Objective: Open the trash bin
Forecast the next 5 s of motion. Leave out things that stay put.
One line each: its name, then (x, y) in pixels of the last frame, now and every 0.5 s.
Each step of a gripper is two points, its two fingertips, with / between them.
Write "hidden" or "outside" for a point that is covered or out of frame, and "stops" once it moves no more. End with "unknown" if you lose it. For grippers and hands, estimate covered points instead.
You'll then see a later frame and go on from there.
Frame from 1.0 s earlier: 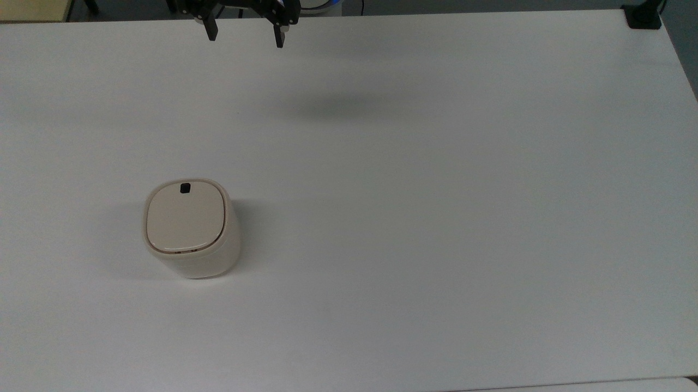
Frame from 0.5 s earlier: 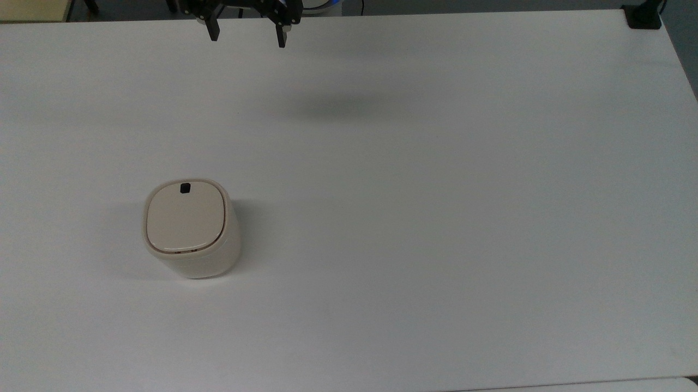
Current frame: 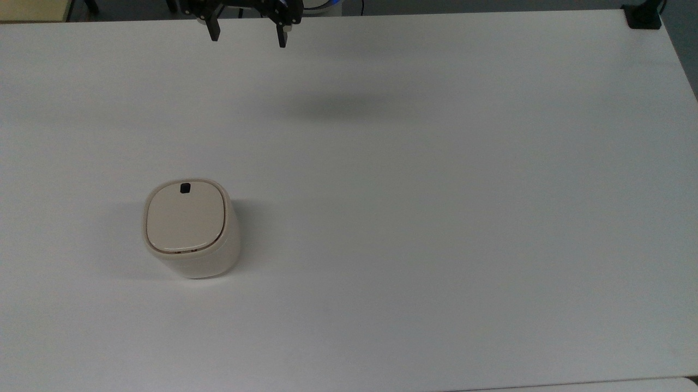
cream trash bin lid: (185, 217) (185, 217) (185, 217) (185, 217) (185, 217) (185, 217) (185, 216) (181, 218) (176, 229) stops
gripper: (220, 40)/(281, 45) (221, 48)/(282, 51) (224, 81)/(262, 83) (202, 116)/(203, 116) (162, 162)/(163, 162) (173, 191)/(173, 191) (177, 197)/(178, 197) (165, 183)/(165, 183) (177, 128)/(178, 128) (233, 68)/(235, 69) (227, 44)/(268, 49)

